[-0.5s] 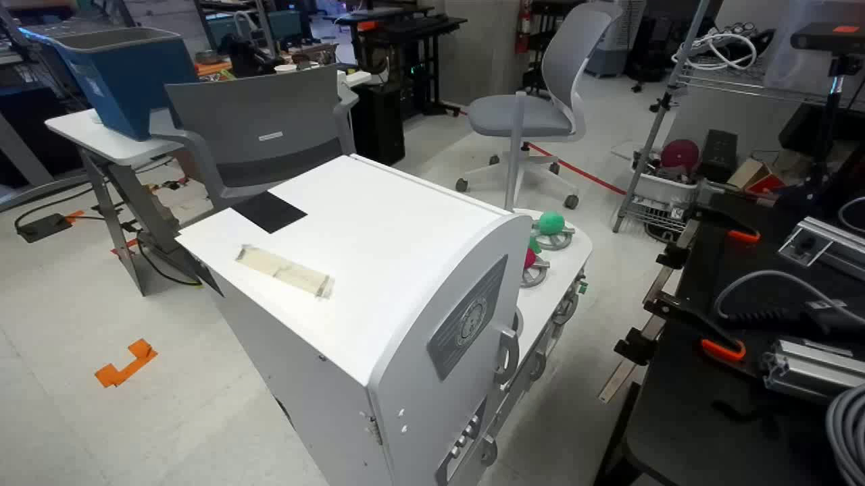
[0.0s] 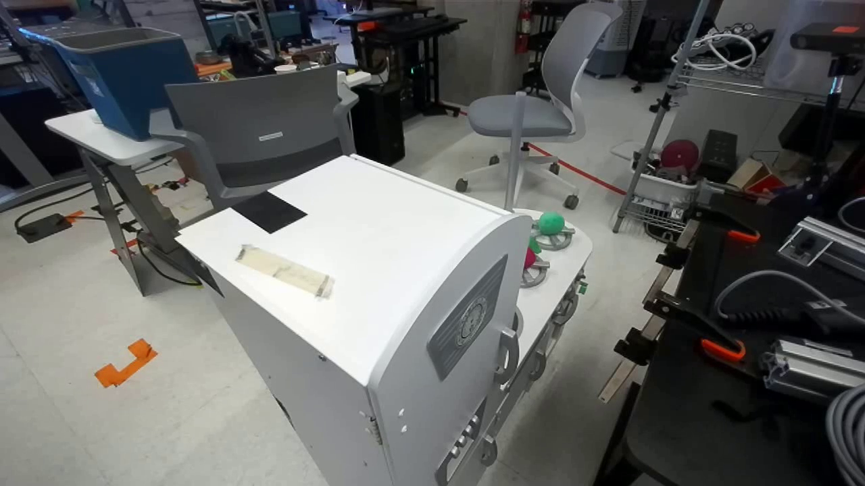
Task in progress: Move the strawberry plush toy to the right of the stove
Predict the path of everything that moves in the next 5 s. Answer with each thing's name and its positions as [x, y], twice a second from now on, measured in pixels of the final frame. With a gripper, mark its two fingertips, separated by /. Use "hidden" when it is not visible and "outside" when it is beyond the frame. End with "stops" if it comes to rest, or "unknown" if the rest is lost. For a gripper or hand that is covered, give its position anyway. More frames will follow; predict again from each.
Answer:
strawberry plush toy: [527, 254] [527, 254] [527, 254] [527, 254] [527, 254] [527, 254] [527, 254] [527, 254] [527, 252] [526, 239] [524, 225]
gripper: outside outside/[698, 23] [614, 74]/[599, 93] [572, 134]/[555, 151] [555, 178]/[538, 196] [543, 212]/[525, 230] [533, 236]/[516, 254] [526, 250]/[511, 264] [521, 247]/[518, 251] [515, 205]/[512, 206] [521, 206]/[518, 207]

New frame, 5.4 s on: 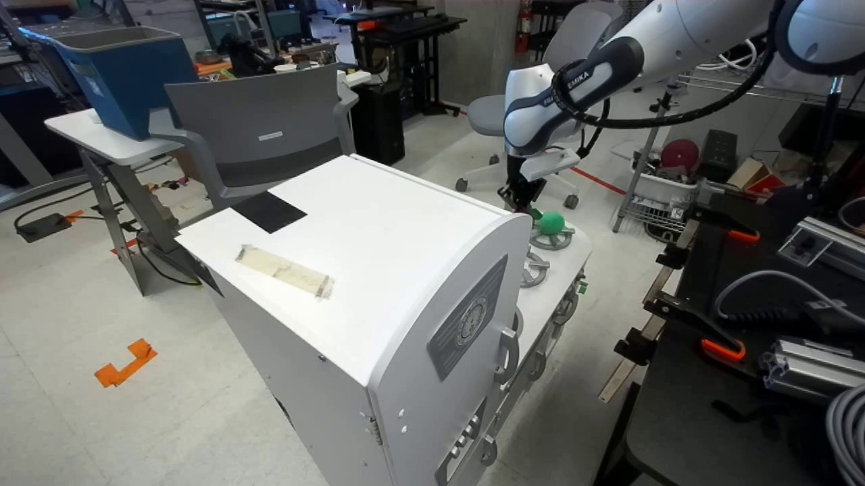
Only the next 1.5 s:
strawberry plush toy: [523, 215] [535, 224] [543, 233] [547, 248]
gripper: [523, 215]/[520, 217] [535, 222]/[531, 223] [545, 224]/[535, 229] [561, 222]/[537, 235]

